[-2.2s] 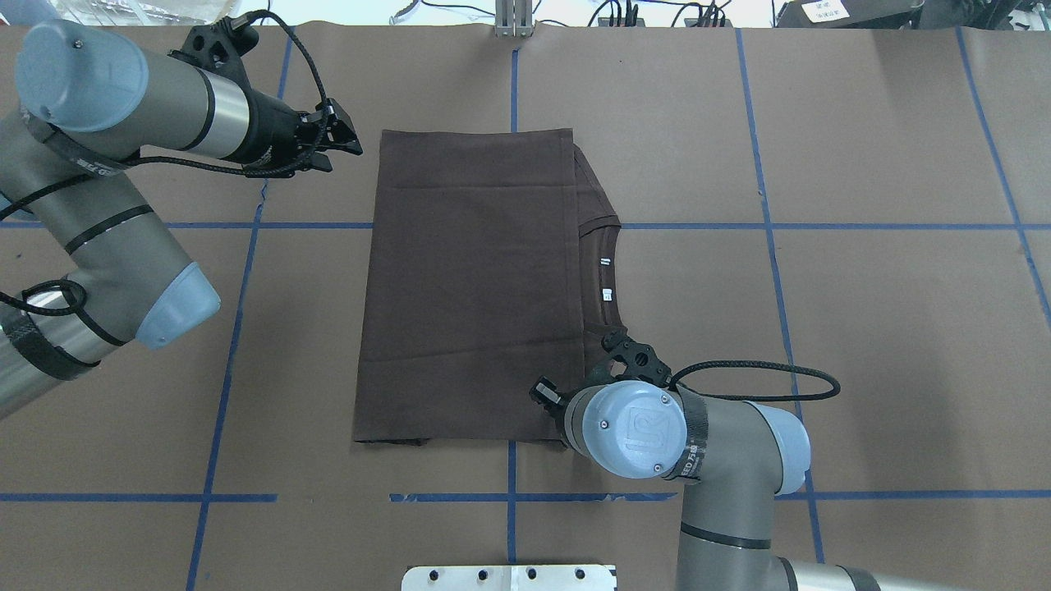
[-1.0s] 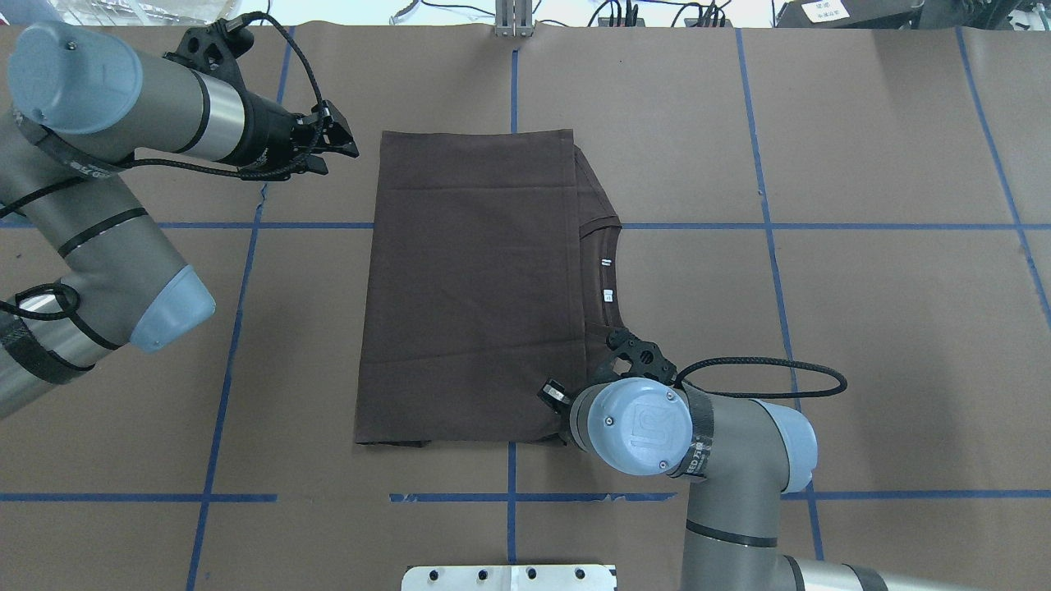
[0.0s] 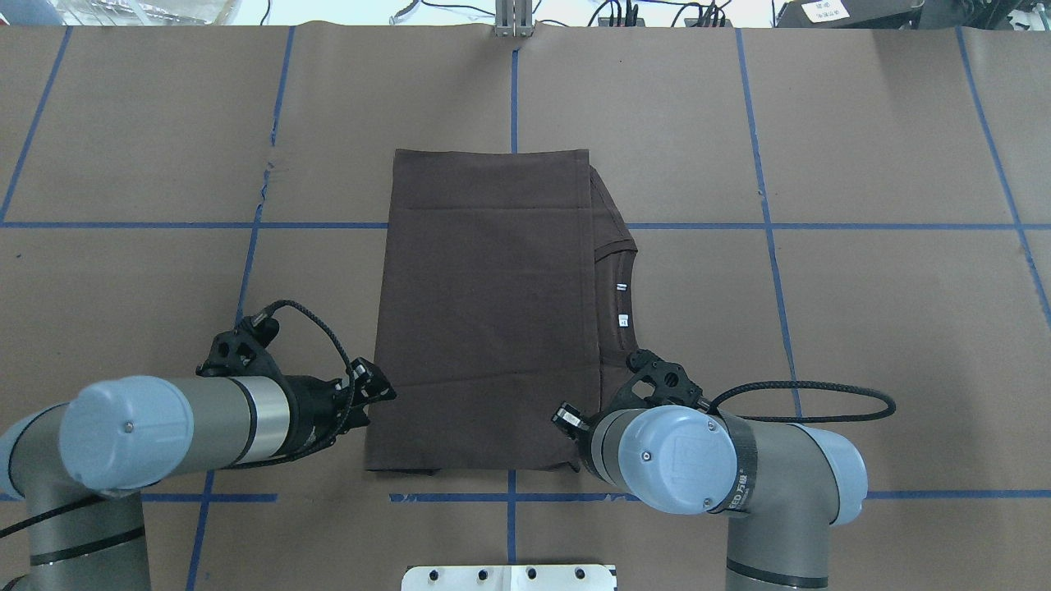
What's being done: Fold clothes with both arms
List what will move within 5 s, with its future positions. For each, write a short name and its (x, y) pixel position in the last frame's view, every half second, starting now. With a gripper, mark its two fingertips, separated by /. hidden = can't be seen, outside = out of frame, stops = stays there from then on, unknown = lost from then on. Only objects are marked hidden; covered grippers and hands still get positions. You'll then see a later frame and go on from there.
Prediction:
dark brown T-shirt: (501, 312) (501, 312) (501, 312) (501, 312) (507, 321) (525, 349) (525, 310) (530, 287) (530, 273) (529, 258) (529, 258)
robot's left gripper: (368, 415)/(393, 390) (361, 455)/(386, 432) (361, 470)/(386, 448) (372, 471)/(382, 463) (396, 465)/(397, 464) (421, 488)/(422, 488) (437, 390)/(437, 390) (425, 293)/(425, 293) (421, 216)/(422, 216) (389, 176)/(412, 160) (380, 186)/(400, 172)
robot's right gripper: (584, 440)/(588, 442) (585, 440)/(588, 443) (585, 440)/(588, 443) (586, 440)/(589, 442) (592, 444)/(595, 447) (612, 476)/(616, 479) (616, 374)/(619, 377) (609, 279)/(611, 282) (593, 210)/(595, 213) (584, 112)/(609, 138) (579, 98)/(620, 140)

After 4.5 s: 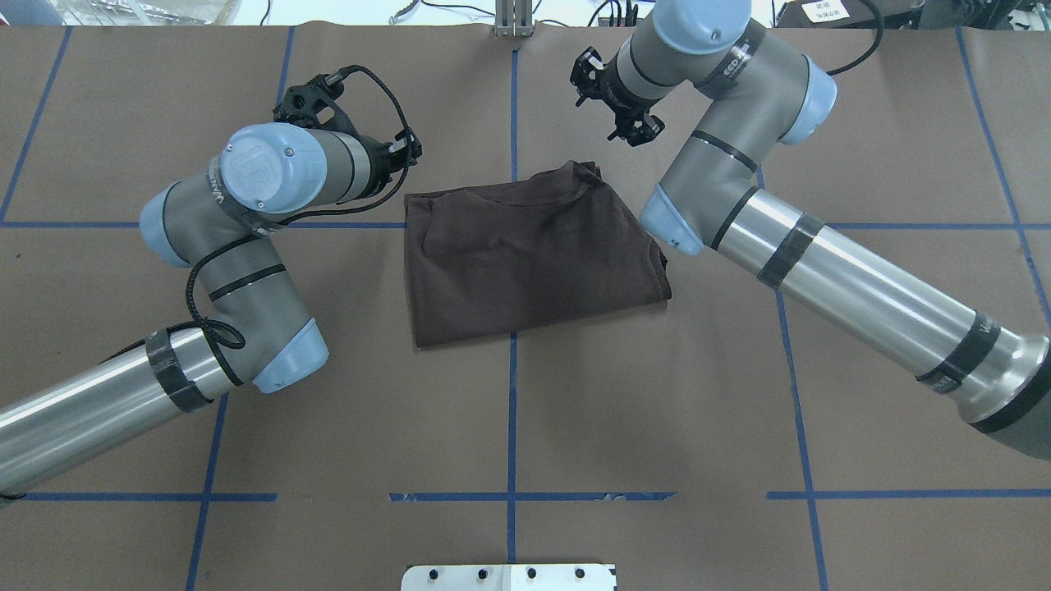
robot's left gripper: (388, 175)/(411, 160) (380, 187)/(400, 172) (381, 185)/(400, 172) (382, 183)/(401, 169) (379, 179)/(398, 165) (372, 171)/(391, 157) (333, 151)/(352, 139) (175, 122)/(198, 117) outside outside outside
robot's right gripper: (584, 109)/(610, 136) (578, 100)/(618, 141) (543, 182)/(554, 191) (536, 211)/(536, 211) (538, 192)/(538, 192) (554, 158)/(554, 158) (618, 102)/(618, 102) (833, 65)/(833, 65) outside outside outside

